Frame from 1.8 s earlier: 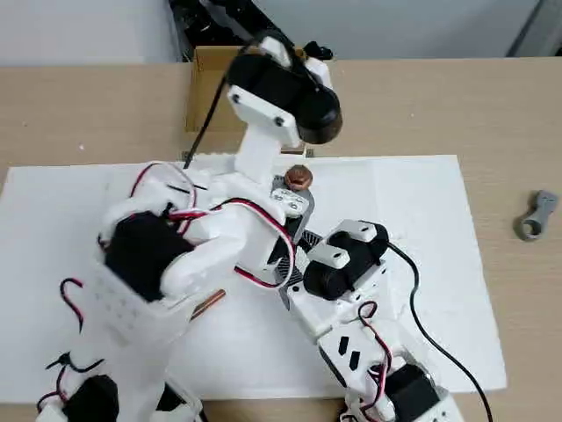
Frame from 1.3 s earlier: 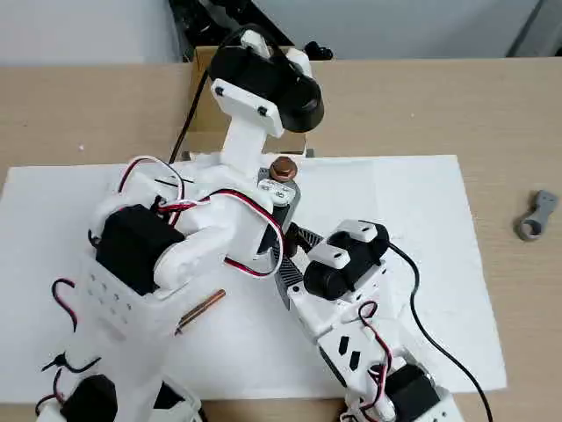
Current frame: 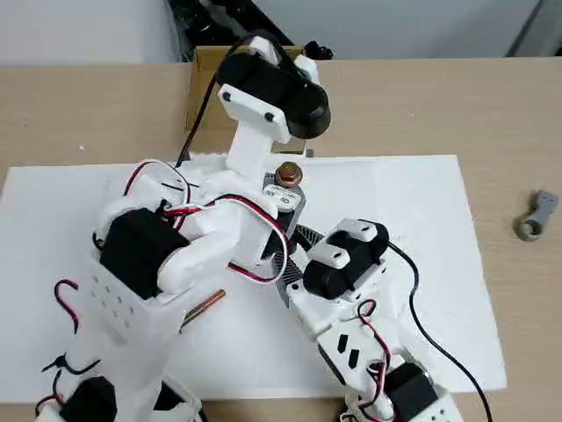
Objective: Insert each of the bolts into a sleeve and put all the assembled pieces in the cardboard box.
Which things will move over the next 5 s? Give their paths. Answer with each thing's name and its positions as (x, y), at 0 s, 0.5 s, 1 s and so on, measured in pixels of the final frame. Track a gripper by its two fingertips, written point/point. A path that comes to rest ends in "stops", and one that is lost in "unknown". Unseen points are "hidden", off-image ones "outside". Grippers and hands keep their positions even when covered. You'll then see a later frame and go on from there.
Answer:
copper bolt: (287, 193) (297, 198) (299, 215) (304, 224) (308, 178) (290, 111) (266, 102) (260, 106) (255, 109) stops
black sleeve: (291, 238) (298, 235) (301, 232) (304, 226) (308, 179) (290, 113) (266, 103) (260, 107) (255, 110) stops
left gripper: (279, 178)/(295, 186) (289, 184)/(304, 191) (287, 203)/(305, 212) (255, 202)/(285, 213) (196, 180)/(232, 188) (157, 186)/(196, 187) (153, 186)/(192, 186) (153, 186)/(192, 186) (153, 186)/(192, 186) (164, 235)/(199, 246) (169, 290)/(196, 310)
right gripper: (275, 244)/(296, 225) (281, 241)/(304, 222) (286, 237)/(310, 219) (290, 226)/(315, 213) (292, 174)/(319, 167) (276, 102)/(300, 96) (256, 82)/(278, 78) (253, 85)/(276, 81) (250, 88)/(274, 84) (294, 80)/(314, 76) (325, 101)/(344, 98)

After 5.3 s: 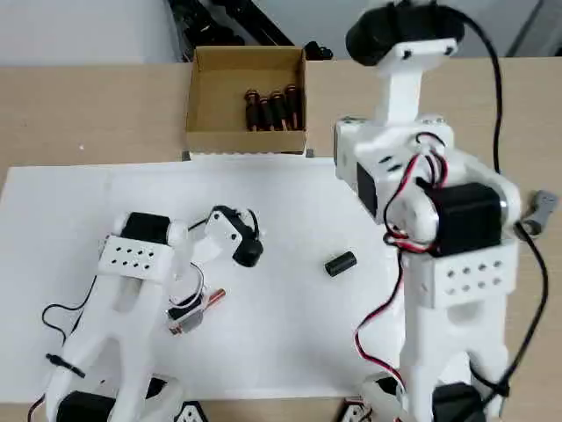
copper bolt: (197, 311) (196, 308) (194, 305) (193, 302) (191, 284) hidden (185, 247) (191, 244) (197, 250) (198, 256) (198, 258)
white paper sheet: (241, 278) (241, 277) (242, 277) (242, 276) (248, 267) stops
left gripper: (170, 310)/(191, 331) (171, 308)/(188, 327) (172, 306)/(185, 324) (172, 304)/(183, 321) (171, 287)/(180, 304) (166, 286)/(171, 302) (164, 265)/(165, 282) (168, 241)/(168, 258) (165, 245)/(172, 256) (163, 256)/(181, 258) (166, 264)/(193, 257)
right gripper: (341, 123)/(357, 119) (347, 144)/(361, 141) (354, 165)/(366, 164) (361, 186)/(370, 186) (362, 191)/(371, 191) (363, 193)/(371, 193) (359, 194)/(368, 195) (369, 192)/(377, 192) (377, 190)/(385, 190) (376, 192)/(384, 192) (374, 196)/(382, 196)

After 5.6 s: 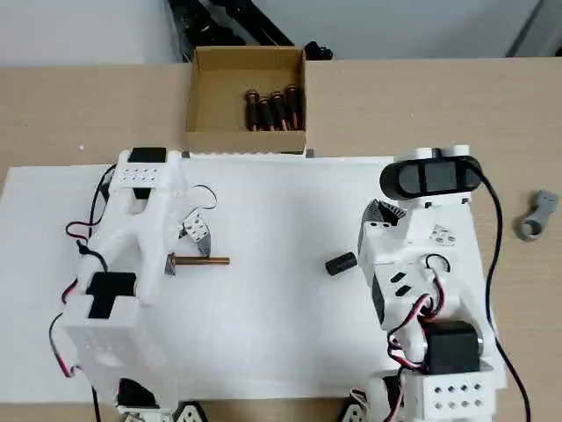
copper bolt: (198, 260) (187, 280) (184, 249) (171, 236) (158, 224) (146, 211) (149, 215) (150, 217) (149, 217) (150, 217) (149, 197)
black sleeve: (341, 264) (336, 264) (336, 264) (336, 264) (336, 264) (336, 264) (336, 264) (336, 264) (336, 264) (335, 257) (318, 204)
left gripper: (170, 274)/(207, 257) (171, 272)/(184, 268) (170, 241)/(183, 237) (158, 229)/(172, 227) (146, 216)/(161, 216) (133, 204)/(150, 205) (137, 208)/(153, 209) (137, 209)/(154, 210) (137, 209)/(154, 210) (138, 209)/(154, 211) (136, 187)/(153, 190)
right gripper: (372, 200)/(380, 200) (371, 200)/(378, 201) (371, 200)/(378, 201) (354, 210)/(368, 205) (338, 220)/(358, 208) (321, 230)/(348, 211) (322, 256)/(325, 232) (332, 274)/(322, 246) (340, 280)/(330, 253) (338, 270)/(328, 248) (308, 216)/(328, 205)

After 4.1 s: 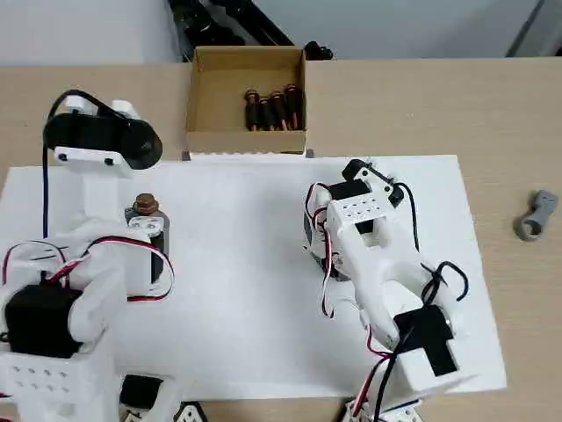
copper bolt: (149, 217) (150, 217) (149, 193) (134, 126) (219, 140) (254, 161) (271, 165) (271, 184) (269, 189) (272, 204) (275, 226)
black sleeve: (336, 265) (335, 255) (314, 192) (321, 192) (279, 239) stops
left gripper: (137, 209)/(154, 210) (138, 209)/(155, 211) (136, 182)/(153, 185) (119, 109)/(140, 105) (207, 124)/(230, 123) (244, 145)/(265, 149) (262, 149)/(282, 153) (263, 169)/(282, 173) (260, 173)/(278, 178) (263, 189)/(282, 194) (259, 211)/(285, 219)
right gripper: (340, 280)/(331, 255) (337, 268)/(328, 246) (300, 203)/(328, 195) (306, 195)/(332, 188) (265, 241)/(288, 228) (261, 236)/(284, 223) stops

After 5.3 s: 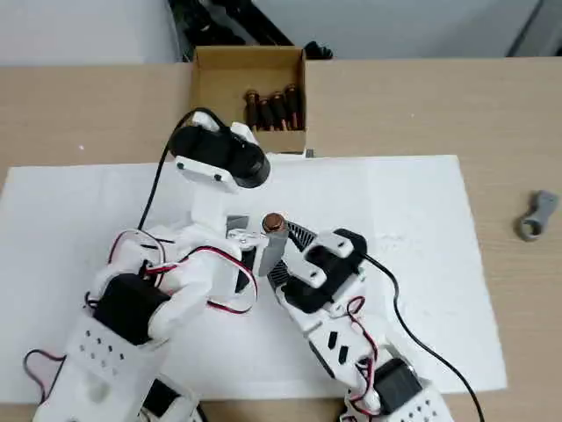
copper bolt: (274, 236) (278, 185) (281, 134) (253, 96) (244, 104) (235, 112) (209, 117) stops
black sleeve: (274, 237) (278, 186) (281, 135) (253, 96) (244, 104) (235, 112) (209, 116) stops
left gripper: (246, 217)/(284, 229) (184, 211)/(214, 217) (122, 204)/(144, 206) (82, 244)/(94, 244) (75, 261)/(86, 261) (75, 261)/(86, 261) (75, 261)/(86, 261) (76, 255)/(88, 255) (78, 250)/(89, 249) (84, 246)/(95, 245) (108, 247)/(119, 247)
right gripper: (263, 238)/(286, 222) (265, 186)/(290, 172) (267, 134)/(294, 122) (240, 92)/(265, 84) (233, 101)/(256, 93) (230, 105)/(253, 96) (230, 104)/(263, 91) (260, 142)/(288, 130) (289, 180)/(313, 170) (314, 217)/(333, 208) (320, 246)/(334, 240)

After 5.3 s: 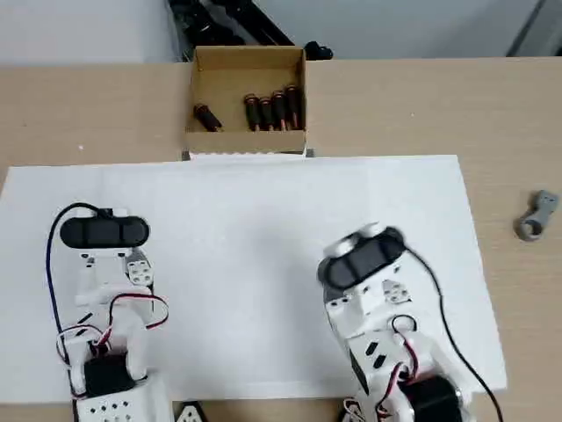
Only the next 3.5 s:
right gripper: (324, 263)/(335, 258) (347, 284)/(357, 281) (352, 278)/(362, 277) stops

